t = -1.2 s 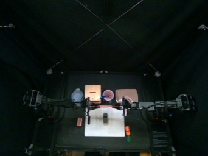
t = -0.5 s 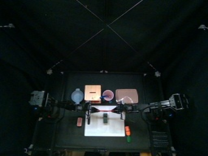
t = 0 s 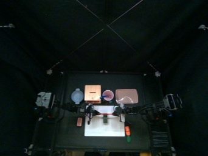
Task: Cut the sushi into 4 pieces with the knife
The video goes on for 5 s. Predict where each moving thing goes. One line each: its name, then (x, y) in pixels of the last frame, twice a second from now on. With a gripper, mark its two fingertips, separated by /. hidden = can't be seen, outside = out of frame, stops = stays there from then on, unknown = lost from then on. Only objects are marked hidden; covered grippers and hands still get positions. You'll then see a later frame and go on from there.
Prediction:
red knife: (106, 114) (106, 114) (105, 115) (105, 116) (105, 113) (106, 116) (106, 118) (105, 118) (106, 117) (106, 116) (106, 120)
sushi piece: (105, 115) (105, 115) (105, 115) (106, 115) (106, 112) (106, 111) stops
sushi piece: (105, 117) (105, 117) (105, 118) (105, 119) (105, 119) (105, 119) (105, 119) (105, 117) (105, 114) stops
robot's left gripper: (100, 113)/(99, 114) (100, 114)/(100, 114) (100, 115)/(100, 116) (100, 116)/(100, 116) (100, 112)/(100, 112) (100, 116)/(100, 116) (100, 119)/(100, 119) (100, 120)/(100, 120) (100, 118)/(100, 118) (99, 115)/(99, 116) (99, 122)/(99, 123)
robot's right gripper: (113, 116)/(113, 115) (113, 116)/(113, 115) (113, 117)/(113, 116) (112, 117)/(112, 117) (113, 114)/(113, 113) (113, 116)/(113, 116) (114, 119)/(114, 118) (113, 119)/(113, 119) (113, 117)/(113, 117) (113, 115)/(113, 115) (114, 120)/(114, 120)

